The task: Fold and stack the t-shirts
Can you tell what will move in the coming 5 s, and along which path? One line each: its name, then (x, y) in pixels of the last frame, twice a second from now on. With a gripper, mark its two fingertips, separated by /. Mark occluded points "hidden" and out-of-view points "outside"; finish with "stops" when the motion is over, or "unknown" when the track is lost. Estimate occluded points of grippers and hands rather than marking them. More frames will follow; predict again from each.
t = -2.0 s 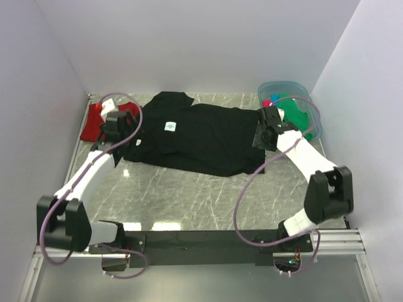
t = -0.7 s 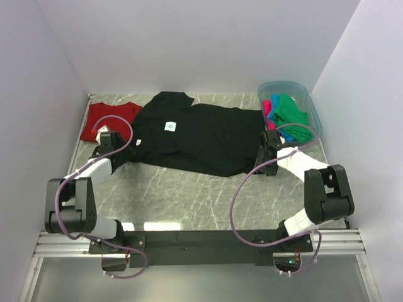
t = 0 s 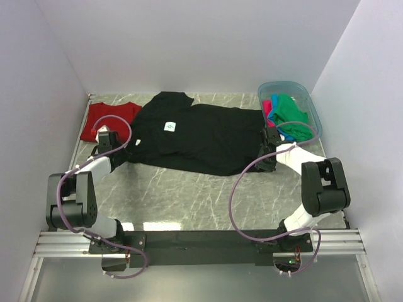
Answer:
black t-shirt: (195, 136) (195, 134) (195, 139) (197, 142) (198, 143) (198, 143) (198, 143) (198, 143) (198, 143) (198, 143) (196, 146)
robot's left gripper: (127, 156)/(127, 156) (119, 153)/(119, 153) (118, 160)/(118, 160) (110, 161)/(122, 150) (148, 165)/(160, 158) (158, 164)/(165, 161) (168, 148)/(168, 148) (173, 142)/(186, 139) (168, 145)/(184, 141) (155, 165)/(172, 160) (151, 173)/(167, 166)
robot's right gripper: (259, 169)/(263, 170) (267, 167)/(267, 167) (269, 169)/(269, 169) (268, 164)/(275, 166) (232, 163)/(239, 163) (234, 158)/(241, 159) (236, 163)/(244, 164) (239, 167)/(247, 167) (255, 162)/(262, 164) (257, 162)/(263, 164) (258, 168)/(265, 170)

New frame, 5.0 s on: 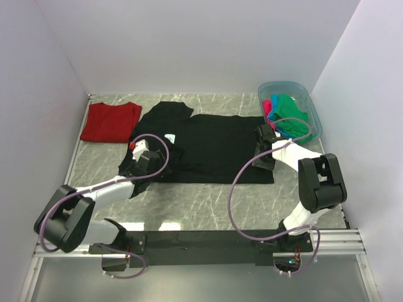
black t-shirt: (196, 147) (195, 148) (195, 148) (194, 152) (194, 160) (195, 167) (195, 169) stops
robot's left gripper: (151, 174)/(167, 167) (149, 174)/(165, 167) (153, 173)/(170, 166) (156, 181)/(172, 175) (152, 193)/(167, 184) (152, 199)/(168, 191) (158, 188)/(176, 182) (157, 193)/(173, 185) (156, 190)/(173, 183) (160, 177)/(178, 171) (159, 173)/(177, 166)
robot's right gripper: (258, 168)/(265, 170) (256, 163)/(264, 164) (225, 168)/(232, 168) (224, 179)/(231, 179) (223, 190)/(230, 190) (226, 202)/(234, 202) (217, 186)/(225, 185) (221, 196)/(228, 196) (231, 182)/(240, 182) (264, 170)/(272, 173) (262, 173)/(270, 177)

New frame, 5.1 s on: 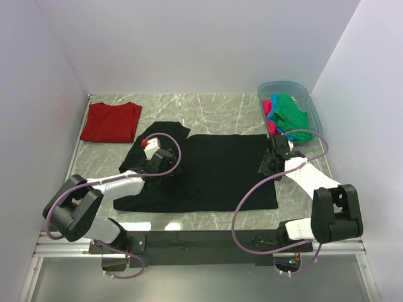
robot's left gripper: (159, 173)/(177, 166) (159, 171)/(176, 164) (156, 173)/(173, 165) (156, 172)/(173, 164) (156, 172)/(173, 164) (158, 144)/(176, 137) (159, 116)/(175, 110) (158, 126)/(169, 122) (160, 129)/(160, 129) (159, 137)/(160, 137) (150, 158)/(166, 151)
robot's right gripper: (262, 174)/(270, 177) (266, 177)/(266, 177) (272, 176)/(272, 176) (272, 177)/(272, 177) (270, 168)/(276, 170) (261, 152)/(268, 155) (238, 166)/(245, 167) (236, 167)/(243, 168) (236, 167)/(243, 168) (234, 169)/(241, 169) (234, 170)/(240, 170)

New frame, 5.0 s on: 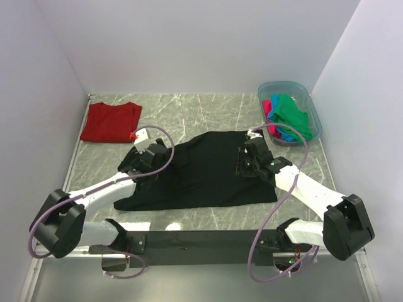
robot's left gripper: (151, 158)/(167, 151) (150, 157)/(166, 149) (145, 172)/(160, 165) (146, 161)/(162, 153) (160, 156)/(173, 154) (160, 162)/(169, 161) (162, 160)/(162, 160) (154, 152)/(154, 152) (151, 154)/(155, 153) (151, 155)/(159, 153) (156, 156)/(159, 155)
robot's right gripper: (234, 170)/(241, 170) (233, 169)/(239, 170) (233, 170)/(239, 170) (233, 170)/(239, 170) (234, 172)/(241, 172) (234, 173)/(241, 173) (236, 172)/(243, 173) (247, 142)/(254, 143) (248, 136)/(254, 138) (249, 136)/(255, 138) (249, 140)/(255, 142)

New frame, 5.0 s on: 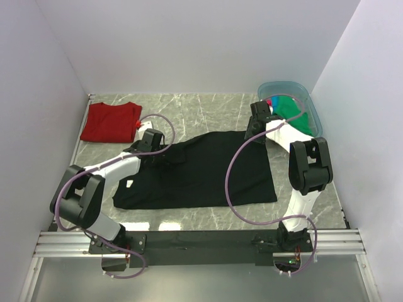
teal plastic bin of colourful shirts: (290, 113) (290, 113) (290, 113) (290, 113) (290, 113) (290, 113) (290, 113) (294, 111) (296, 111) stops
robot's left gripper: (156, 155)/(159, 154) (154, 149)/(154, 149) (153, 155)/(159, 154) (156, 157)/(158, 157) (155, 150)/(155, 150) (151, 149)/(151, 149) (149, 149)/(150, 148) (156, 159)/(163, 157) (162, 158)/(162, 158) (160, 152)/(160, 152) (157, 151)/(157, 151)
robot's right gripper: (249, 140)/(255, 142) (252, 136)/(259, 138) (253, 135)/(260, 137) (253, 135)/(259, 137) (253, 137)/(259, 139) (251, 139)/(258, 141) (252, 129)/(258, 131) (259, 129)/(266, 132) (260, 128)/(267, 131) (257, 128)/(264, 131) (262, 131)/(262, 131)

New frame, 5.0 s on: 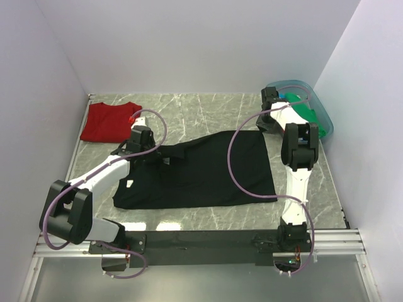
black t-shirt: (200, 173) (197, 174) (195, 178) (194, 180) (193, 181) (193, 181) (194, 180) (195, 175) (199, 172) (206, 173) (206, 174)
robot's left gripper: (157, 151)/(157, 151) (138, 143)/(138, 143) (131, 153)/(131, 153) (129, 161)/(129, 161) (133, 169)/(136, 167) (132, 172)/(145, 165) (147, 166)/(160, 160) (157, 155)/(170, 151) (168, 144)/(180, 140) (183, 135)/(195, 133) (178, 125)/(192, 122)
robot's right gripper: (262, 131)/(262, 131) (263, 138)/(263, 138) (266, 149)/(266, 149) (271, 160)/(271, 160) (267, 167)/(268, 168) (257, 158)/(265, 160) (242, 164)/(249, 165) (237, 174)/(243, 175) (233, 177)/(240, 178) (226, 197)/(234, 197) (224, 191)/(232, 191)

